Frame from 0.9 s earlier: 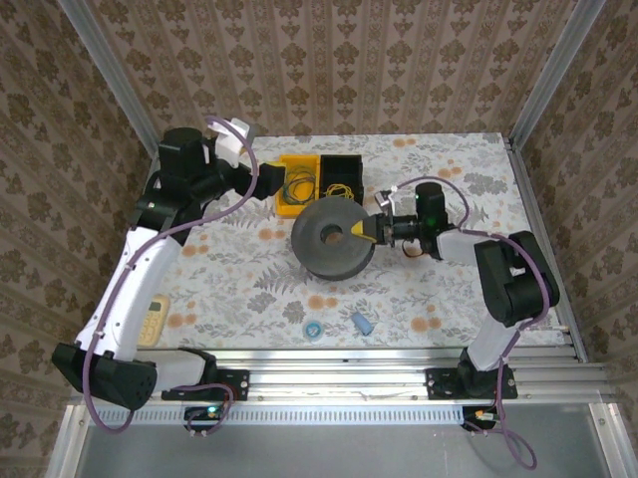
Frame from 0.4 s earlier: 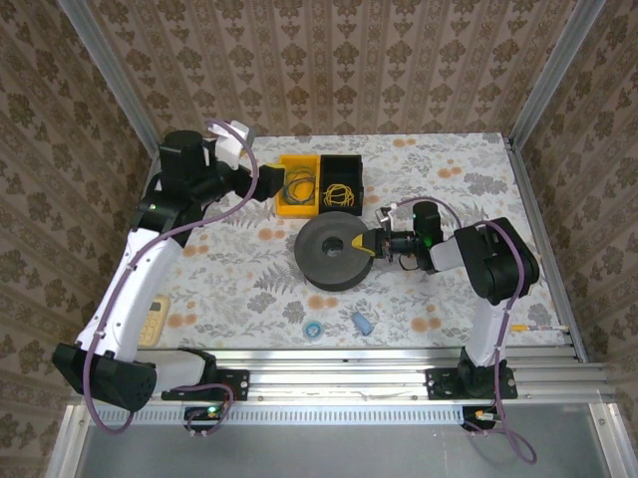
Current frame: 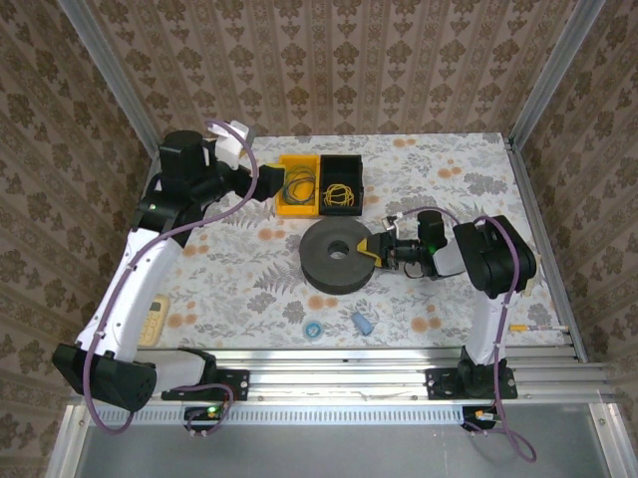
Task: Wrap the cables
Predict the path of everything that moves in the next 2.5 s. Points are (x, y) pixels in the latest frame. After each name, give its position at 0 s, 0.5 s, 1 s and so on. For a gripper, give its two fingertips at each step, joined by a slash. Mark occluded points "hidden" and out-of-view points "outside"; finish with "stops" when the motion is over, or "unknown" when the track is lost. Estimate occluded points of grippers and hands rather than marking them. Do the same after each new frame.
robot's left gripper: (248, 150)/(282, 168) (240, 150)/(275, 168) (183, 212)/(224, 211) (181, 238)/(217, 233) (186, 232)/(220, 229) (183, 230)/(218, 226)
robot's right gripper: (358, 248)/(360, 255) (374, 237)/(385, 247) (424, 225)/(460, 216) (427, 242)/(462, 240) (421, 225)/(455, 223) (422, 223)/(455, 221)

